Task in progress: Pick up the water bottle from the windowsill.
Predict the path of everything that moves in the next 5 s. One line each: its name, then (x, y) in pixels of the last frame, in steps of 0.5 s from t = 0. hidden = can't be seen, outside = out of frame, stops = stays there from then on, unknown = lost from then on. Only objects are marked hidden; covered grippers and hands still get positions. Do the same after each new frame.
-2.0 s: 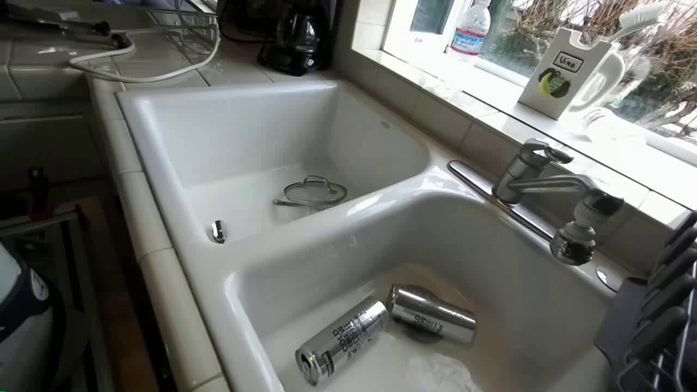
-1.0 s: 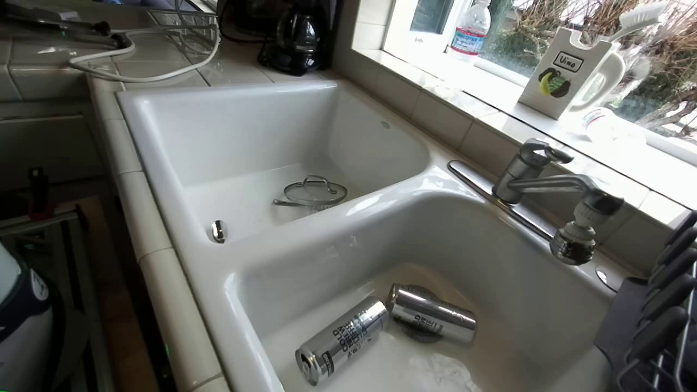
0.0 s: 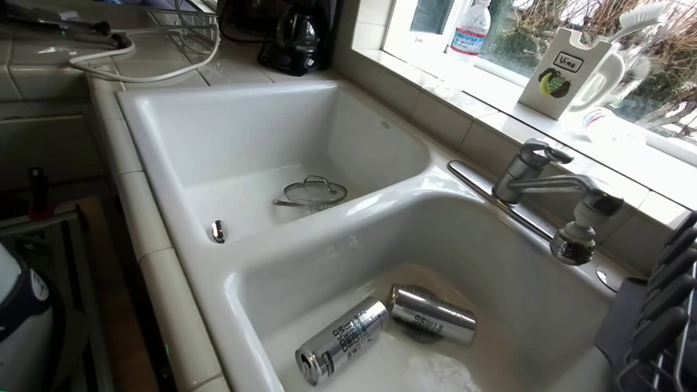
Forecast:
clear plastic water bottle: (469, 33) (469, 33) (469, 33) (469, 33) (469, 33) (469, 33) (469, 33) (469, 33) (470, 32) (471, 29) (477, 13)

